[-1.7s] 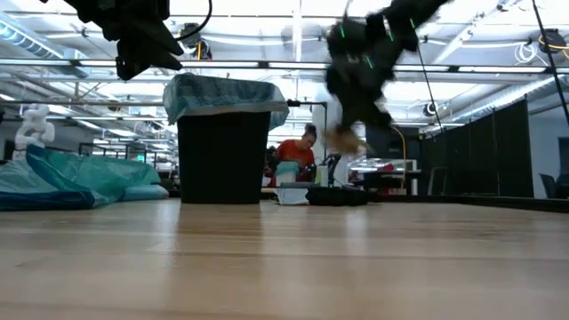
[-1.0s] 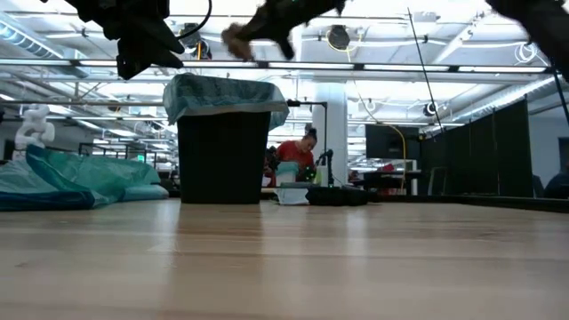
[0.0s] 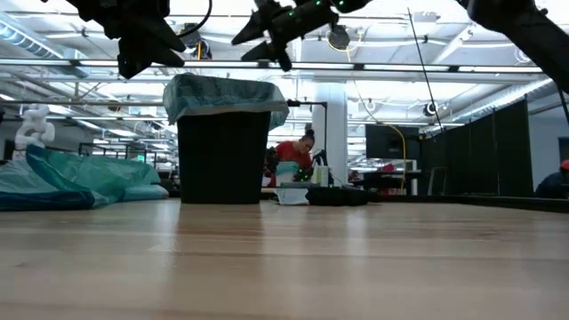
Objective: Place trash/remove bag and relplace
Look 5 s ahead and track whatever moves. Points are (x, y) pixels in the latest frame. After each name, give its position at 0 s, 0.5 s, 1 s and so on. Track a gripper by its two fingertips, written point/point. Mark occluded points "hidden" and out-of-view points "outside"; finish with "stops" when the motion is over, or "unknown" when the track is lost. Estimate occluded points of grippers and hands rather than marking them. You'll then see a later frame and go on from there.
robot's right gripper: (233, 42)/(241, 57) (307, 46)/(314, 56) (345, 99)/(351, 106) (317, 182)/(318, 184) (295, 181)/(297, 181) (296, 196)/(299, 198) (308, 192)/(308, 193) (305, 182)/(305, 184) (302, 172)/(303, 187) (286, 166)/(281, 175) (289, 205)/(287, 205)

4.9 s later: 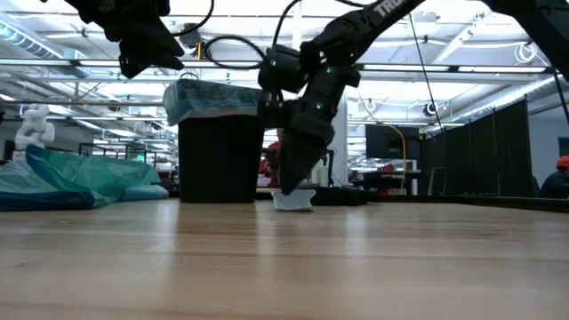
white wrapper: (293, 200) (285, 156) (277, 112) (268, 82) (256, 58) (240, 48) (228, 60) hidden hidden hidden hidden
robot's left gripper: (181, 67)/(182, 56) (179, 70)/(180, 59) (180, 70)/(180, 59) (182, 68)/(182, 56) (184, 68)/(184, 57) (185, 72)/(188, 62) (185, 72)/(189, 62) stops
robot's right gripper: (285, 192)/(283, 194) (299, 226)/(298, 225) (282, 138)/(282, 138) (246, 67)/(246, 67) (264, 78)/(264, 78) (230, 66)/(230, 66) (224, 49)/(230, 55) (237, 68)/(245, 74) (272, 86)/(280, 90) (255, 79)/(261, 84) (255, 98)/(260, 101)

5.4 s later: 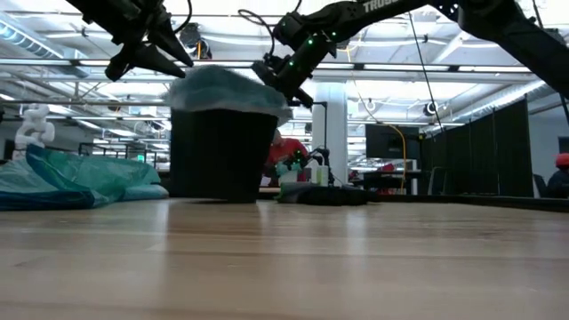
black trash bin: (222, 138) (244, 133) (251, 123) (276, 115) (302, 108) (304, 106) (306, 104) stops
light blue trash bag: (229, 92) (243, 84) (247, 61) (278, 40) (309, 20) (309, 15) (309, 11) stops
robot's left gripper: (185, 75)/(192, 65) (184, 53)/(190, 43) (171, 54)/(176, 42) (165, 46)/(166, 32) (163, 43)/(164, 28) (189, 24)/(191, 7) (199, 42)/(203, 27) (199, 43)/(203, 28) (198, 44)/(201, 28) (194, 49)/(197, 34) (187, 58)/(190, 44)
robot's right gripper: (259, 113)/(261, 114) (278, 98)/(278, 98) (293, 81)/(293, 81) (319, 56)/(319, 56) (355, 74)/(355, 74) (339, 62)/(339, 62) (333, 53)/(333, 53) (324, 45)/(326, 53) (346, 27)/(349, 38) (429, 8)/(434, 21) (413, 34)/(421, 53)

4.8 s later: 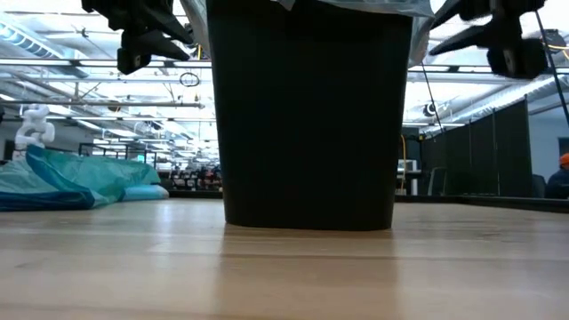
robot's right gripper: (425, 34)/(432, 52) (426, 31)/(435, 52) (434, 42)/(438, 51) (431, 39)/(435, 48) (419, 41)/(423, 49) (425, 59)/(429, 67) (419, 51)/(424, 59) (414, 30)/(415, 30) outside outside outside

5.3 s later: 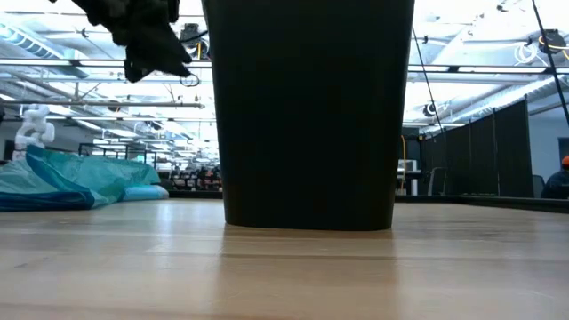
robot's left gripper: (188, 74)/(190, 62) (194, 101)/(195, 87) (201, 73)/(200, 54) (208, 64)/(208, 45) (213, 58)/(214, 38) (217, 63)/(220, 42) (222, 64)/(225, 45) (208, 30)/(208, 30) (192, 7)/(192, 7) outside outside

